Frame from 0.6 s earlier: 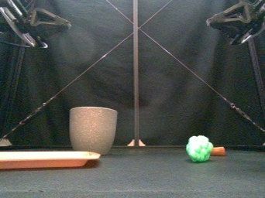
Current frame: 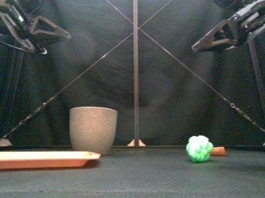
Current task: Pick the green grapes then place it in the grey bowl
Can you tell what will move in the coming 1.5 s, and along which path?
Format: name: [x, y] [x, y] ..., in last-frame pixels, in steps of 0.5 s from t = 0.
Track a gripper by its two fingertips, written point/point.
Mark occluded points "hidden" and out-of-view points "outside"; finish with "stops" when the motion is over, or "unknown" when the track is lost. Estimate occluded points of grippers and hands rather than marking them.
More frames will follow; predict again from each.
left gripper: [70, 36]/[69, 38] [73, 38]/[71, 40] [73, 39]/[72, 41] [74, 41]/[72, 42]
right gripper: [193, 49]/[194, 49] [186, 89]/[197, 90] [185, 124]/[212, 128] [183, 136]/[215, 145]

